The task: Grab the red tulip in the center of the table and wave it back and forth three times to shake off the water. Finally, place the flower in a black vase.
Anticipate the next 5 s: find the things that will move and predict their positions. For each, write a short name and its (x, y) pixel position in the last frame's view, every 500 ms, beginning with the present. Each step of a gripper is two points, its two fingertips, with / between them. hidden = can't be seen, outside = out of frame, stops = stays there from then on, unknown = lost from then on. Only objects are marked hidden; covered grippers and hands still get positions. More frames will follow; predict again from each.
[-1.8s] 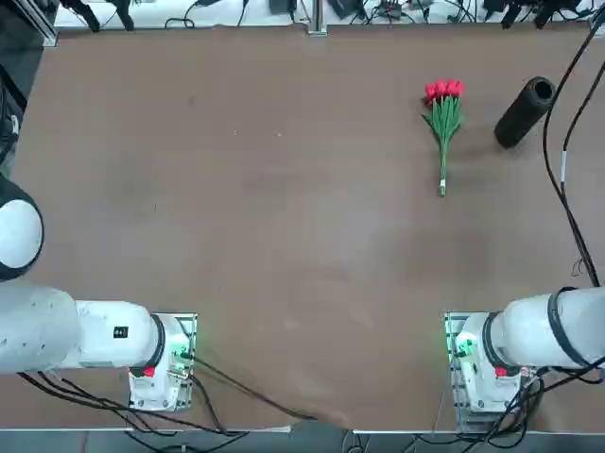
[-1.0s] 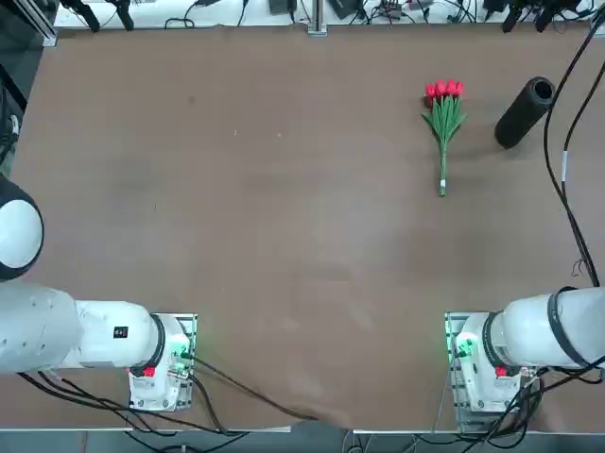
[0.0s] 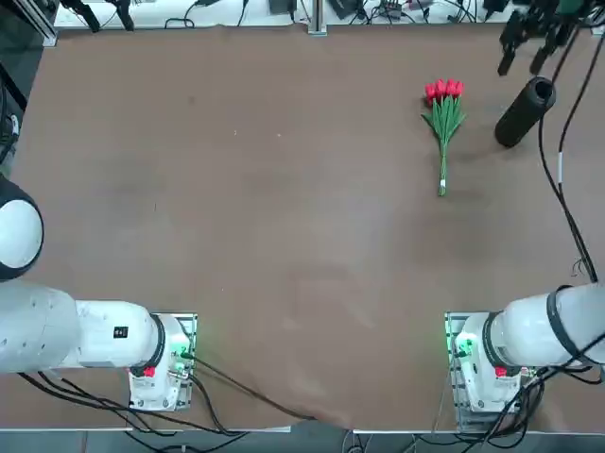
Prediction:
right gripper: (501, 75)/(533, 74) (473, 117)/(501, 116) (451, 143)/(476, 143) (435, 152)/(457, 155) (435, 152)/(455, 154) (435, 152)/(454, 154) (435, 151)/(452, 154) (435, 149)/(450, 153) stops

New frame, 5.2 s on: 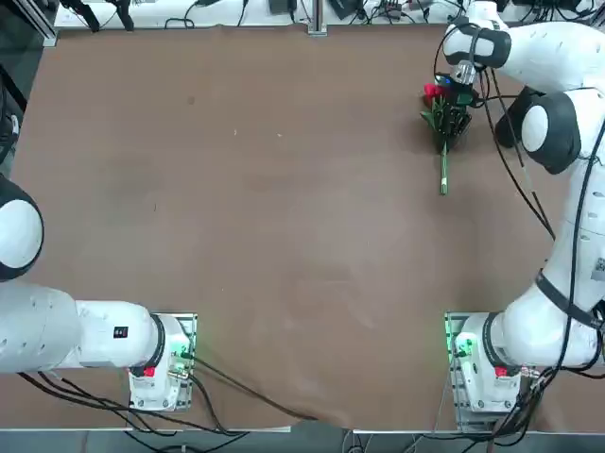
red tulip bunch: (442, 126) (442, 121) (452, 85) (504, 25) (568, 11) (563, 10) (491, 7) (455, 6) hidden hidden hidden
right gripper: (441, 152)/(446, 153) (441, 145)/(447, 146) (447, 114)/(454, 114) (497, 44)/(504, 46) (533, 12)/(540, 14) outside outside outside outside outside outside

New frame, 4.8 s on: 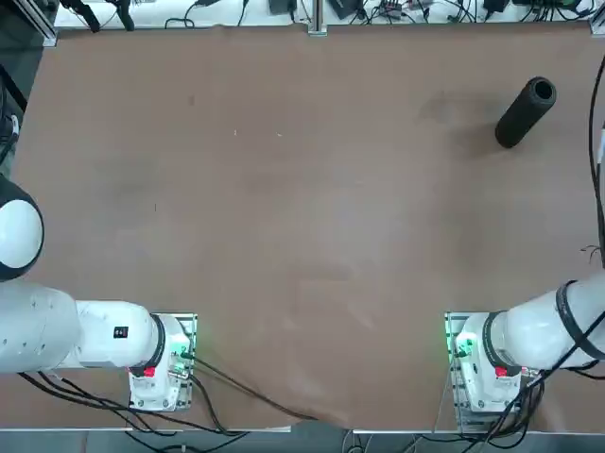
red tulip bunch: hidden (492, 6) (455, 8) hidden hidden hidden hidden (490, 8) hidden hidden hidden

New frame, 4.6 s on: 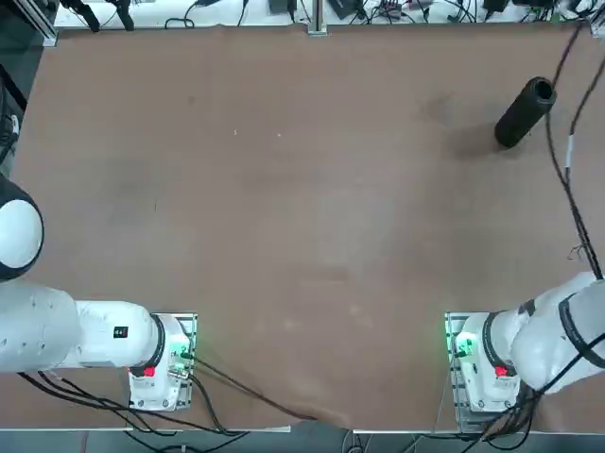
red tulip bunch: hidden hidden (586, 23) (585, 28) (585, 36) (580, 43) (573, 52) (564, 63) (560, 70) stops
right gripper: outside outside (588, 13)/(595, 17) (583, 25)/(589, 28) (580, 38)/(586, 42) (573, 45)/(580, 49) (566, 56)/(572, 60) (554, 69)/(564, 73) (539, 64)/(564, 75) (518, 54)/(549, 71) (508, 46)/(539, 62)

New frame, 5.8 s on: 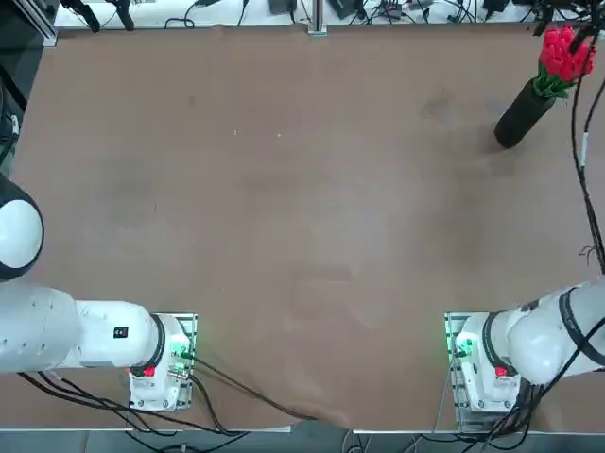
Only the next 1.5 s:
right gripper: (537, 35)/(573, 53) (537, 38)/(573, 53) (542, 41)/(579, 50) (547, 44)/(585, 48)

